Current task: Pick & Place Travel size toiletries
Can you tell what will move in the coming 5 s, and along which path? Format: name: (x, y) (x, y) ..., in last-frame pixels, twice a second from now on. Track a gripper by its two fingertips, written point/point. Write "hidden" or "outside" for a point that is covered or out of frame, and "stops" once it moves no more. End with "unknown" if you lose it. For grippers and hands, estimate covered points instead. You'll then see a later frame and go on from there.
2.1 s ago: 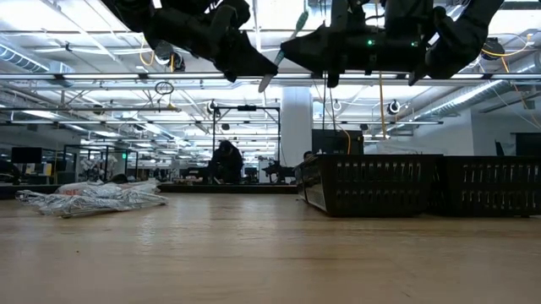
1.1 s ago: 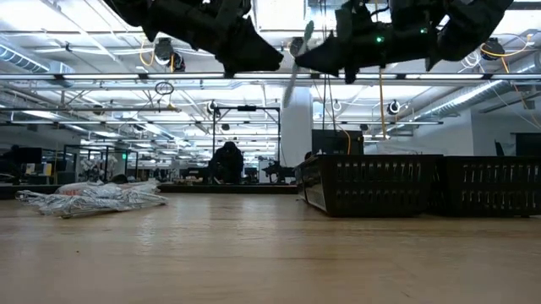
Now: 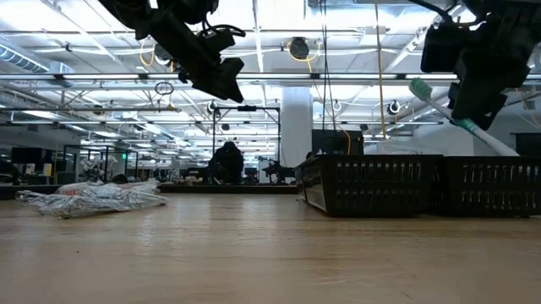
green and white toothbrush: (466, 124) (489, 198) stops
wrapped blue toothbrush: (131, 189) (131, 189) (131, 189) (131, 189) (133, 189) (155, 191) (196, 160) (269, 69) (297, 34) (297, 36) (312, 39)
robot's left gripper: (231, 98)/(243, 100) (224, 103)/(236, 106) (179, 137)/(196, 137) (135, 179)/(157, 185) (128, 194)/(152, 200) (138, 199)/(145, 200) (182, 164)/(185, 164) (282, 58)/(283, 57) (290, 57)/(290, 55) stops
robot's right gripper: (453, 116)/(452, 122) (439, 94)/(430, 113) (391, 32)/(380, 46) (373, 13)/(366, 22) (376, 25)/(368, 34) (376, 26)/(368, 35) (372, 42)/(367, 49) (342, 45)/(344, 49) (311, 16)/(313, 25) (298, 17)/(299, 23) (300, 22)/(300, 22)

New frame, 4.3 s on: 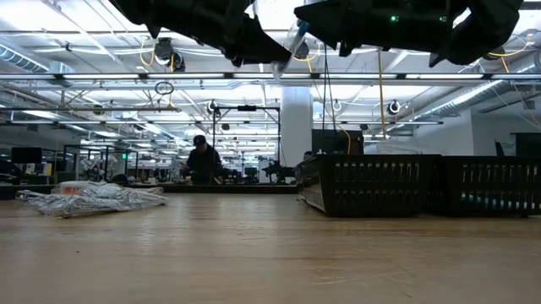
wrapped blue toothbrush: (297, 35) (297, 36) (334, 44) (419, 87) (476, 163) (484, 197) stops
wrapped red toothbrush: (91, 190) (91, 190) (91, 190) (91, 190) (91, 190) (91, 190) (91, 190) (91, 190) (92, 190) (123, 166) (197, 105)
robot's left gripper: (289, 58)/(290, 56) (289, 59)/(290, 57) (285, 59)/(290, 51) (249, 97)/(261, 98) (242, 105)/(254, 106) (179, 137)/(193, 142) (124, 165)/(140, 169) (103, 177)/(119, 181) (95, 189)/(111, 193) (100, 197)/(110, 198) (161, 159)/(161, 159)
robot's right gripper: (298, 13)/(299, 22) (298, 20)/(298, 20) (318, 32)/(318, 32) (406, 77)/(405, 79) (441, 105)/(435, 119) (398, 31)/(379, 57) (382, 13)/(364, 32) (384, 15)/(366, 34) (388, 9)/(368, 29) stops

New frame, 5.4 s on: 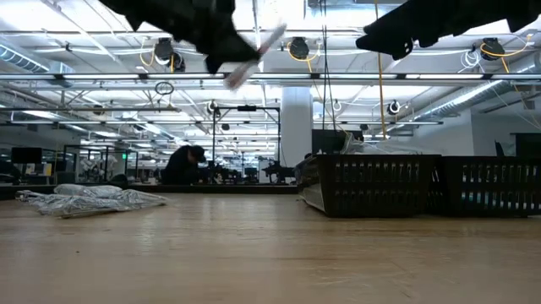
wrapped red toothbrush: (256, 57) (266, 48) (277, 40) (281, 37) (310, 60) (372, 94) (428, 120) (454, 167) (474, 197) stops
robot's left gripper: (260, 60)/(260, 60) (286, 37)/(286, 37) (286, 35)/(286, 35) (286, 35)/(286, 35) (280, 57)/(283, 48) (237, 86)/(249, 86) (229, 96)/(243, 94) (207, 120)/(221, 120) (159, 141)/(177, 143) (109, 168)/(130, 175) (110, 197)/(130, 206)
robot's right gripper: (364, 30)/(356, 43) (309, 16)/(310, 31) (288, 9)/(286, 29) (287, 18)/(286, 20) (295, 41)/(295, 42) (395, 76)/(394, 77) (428, 127)/(425, 132) (432, 101)/(421, 125) (407, 79)/(394, 102) (370, 44)/(360, 62) (372, 40)/(361, 58)

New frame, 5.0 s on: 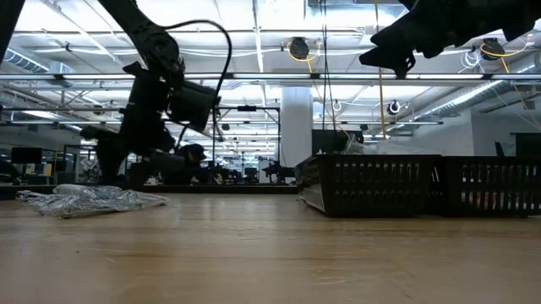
wrapped teal toothbrush: (85, 191) (85, 191) (85, 191) (86, 191) (82, 191) (83, 191) (101, 192) (131, 192) (161, 193) (194, 152) (226, 111)
robot's left gripper: (110, 197)/(130, 206) (92, 153)/(103, 161) (65, 166)/(65, 167) (92, 199)/(93, 199) (108, 179)/(109, 179) (45, 182)/(45, 182) (88, 199)/(88, 199) (153, 193)/(153, 193) (164, 182)/(177, 186) (131, 205)/(152, 208) (157, 201)/(159, 201)
robot's right gripper: (372, 40)/(361, 58) (374, 45)/(363, 62) (385, 35)/(367, 56) (385, 35)/(367, 56) (385, 34)/(367, 56) (385, 34)/(367, 56) (385, 34)/(367, 56) (384, 34)/(367, 57) stops

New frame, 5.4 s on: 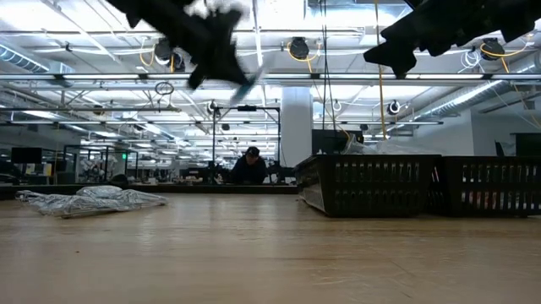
wrapped teal toothbrush: (253, 79) (291, 43) (311, 43) (327, 44) (383, 65) (444, 107) (434, 127) (407, 142) (391, 151) stops
robot's left gripper: (251, 91)/(251, 90) (295, 27)/(295, 27) (319, 43)/(319, 43) (320, 36)/(321, 34) (309, 49)/(316, 39) (269, 101)/(282, 100) (265, 107)/(277, 107) (221, 130)/(232, 131) (100, 154)/(113, 158) (44, 162)/(40, 169) (22, 199)/(8, 207)
robot's right gripper: (381, 35)/(365, 55) outside/(338, 16) outside/(309, 19) (314, 6)/(313, 7) (354, 42)/(354, 42) (420, 106)/(420, 106) (417, 105)/(414, 121) (400, 39)/(384, 72) (393, 0)/(369, 30) outside/(380, 26) outside/(380, 26)

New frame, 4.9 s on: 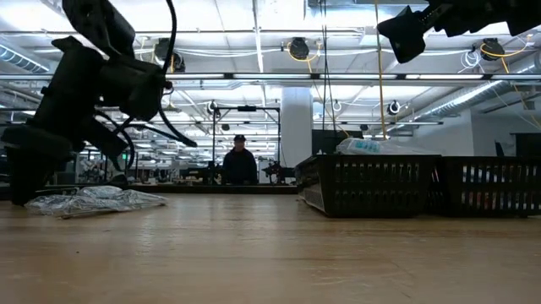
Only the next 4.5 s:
small tan toiletry packet: (46, 200) (49, 198) (96, 153) (233, 33) (280, 20) (285, 29) (300, 38) (321, 45) (341, 67) (357, 144)
robot's left gripper: (18, 191)/(5, 200) (20, 209)/(11, 212) (67, 180)/(66, 180) (246, 40)/(246, 39) (291, 56)/(291, 56) (292, 62)/(292, 61) (292, 61)/(292, 60) (294, 54)/(294, 50) (276, 86)/(279, 86) (272, 93)/(276, 92)
robot's right gripper: outside/(380, 26) outside/(380, 27) (407, 4)/(378, 36) (336, 21)/(330, 40) (297, 17)/(295, 35) (286, 28)/(286, 38) (286, 36)/(286, 36) (300, 23)/(300, 23) (344, 68)/(344, 68) (353, 120)/(350, 125)

